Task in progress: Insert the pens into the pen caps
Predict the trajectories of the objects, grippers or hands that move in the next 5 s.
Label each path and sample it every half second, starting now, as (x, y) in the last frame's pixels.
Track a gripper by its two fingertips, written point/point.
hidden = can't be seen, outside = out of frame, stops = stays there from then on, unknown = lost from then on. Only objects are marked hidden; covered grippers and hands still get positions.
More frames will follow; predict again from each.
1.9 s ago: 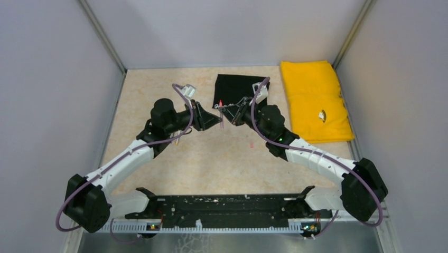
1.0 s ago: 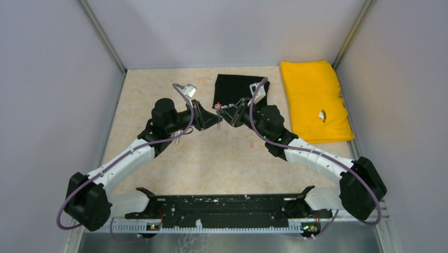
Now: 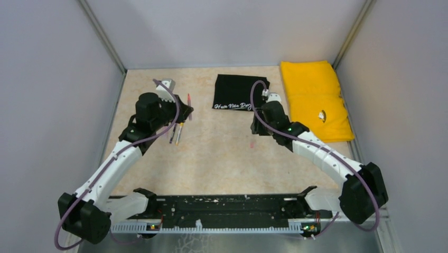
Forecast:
orange-tipped highlighter pen: (190, 107) (182, 108) (182, 114) (184, 117) (184, 117) (185, 117) (188, 118) (214, 127) (227, 128) stops
translucent pink pen cap: (252, 145) (252, 145) (252, 145) (252, 145) (252, 145) (252, 145) (251, 144) (234, 108) (236, 101) (232, 103) (231, 108)
robot's left gripper: (192, 108)/(193, 108) (182, 107)/(183, 107) (184, 117)/(186, 117) (184, 117)/(186, 117) (185, 117)/(186, 117) (186, 117)/(187, 118) (189, 119)/(190, 119) (216, 128)/(217, 129) (229, 130)/(230, 131) stops
robot's right gripper: (251, 126)/(259, 126) (250, 140)/(257, 139) (248, 141)/(256, 140) (248, 139)/(254, 139) (249, 140)/(253, 139) (249, 141)/(253, 141) (249, 141)/(250, 141) (235, 107)/(235, 107) (237, 97)/(237, 97) (233, 99)/(233, 99) (232, 103)/(232, 103)

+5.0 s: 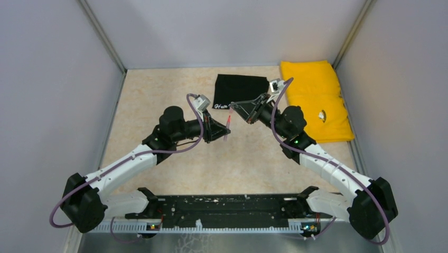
orange-tipped highlighter pen: (227, 128) (227, 128) (227, 128) (227, 128) (227, 128) (226, 126) (226, 126) (226, 127) (227, 130) (226, 136) (224, 143)
translucent pink pen cap: (231, 108) (231, 109) (230, 110) (230, 112) (228, 115) (228, 115) (227, 115) (228, 116) (229, 119) (228, 125) (226, 134)
robot's left gripper: (230, 130)/(230, 131) (230, 130)/(230, 131) (230, 130)/(230, 131) (230, 130)/(230, 131) (229, 130)/(230, 130) (229, 127)/(229, 128) (228, 129)/(229, 129) (229, 129)/(229, 130) (229, 129)/(229, 130) (227, 136)/(228, 137) (226, 142)/(227, 143)
robot's right gripper: (232, 103)/(232, 103) (231, 105)/(232, 105) (231, 105)/(231, 105) (230, 109)/(230, 108) (228, 112)/(229, 111) (228, 113)/(233, 110) (227, 105)/(234, 103) (225, 110)/(227, 109) (226, 111)/(227, 111) (225, 121)/(226, 120) (224, 129)/(225, 129)

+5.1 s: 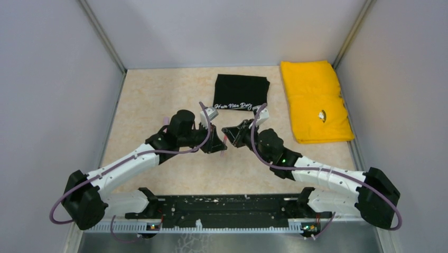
orange-tipped highlighter pen: (224, 144) (220, 149) (219, 148) (214, 127) (203, 131) (191, 139) (186, 141) (183, 142) stops
translucent pink pen cap: (226, 135) (223, 140) (221, 139) (217, 117) (207, 120) (194, 131) (190, 133) (187, 135) stops
robot's left gripper: (225, 143)/(226, 144) (222, 145)/(223, 145) (223, 143)/(224, 143) (216, 123)/(217, 124) (206, 123)/(207, 124) (191, 136)/(192, 137) (186, 138)/(187, 138) (186, 134)/(190, 135) (185, 114)/(192, 116) (158, 109)/(173, 109) (144, 120)/(165, 116)
robot's right gripper: (223, 131)/(224, 131) (222, 137)/(223, 137) (222, 135)/(223, 135) (223, 117)/(237, 111) (231, 137)/(245, 132) (228, 147)/(242, 142) (228, 149)/(241, 144) (228, 149)/(242, 144) (232, 138)/(248, 133) (246, 115)/(267, 110) (270, 120)/(294, 117)

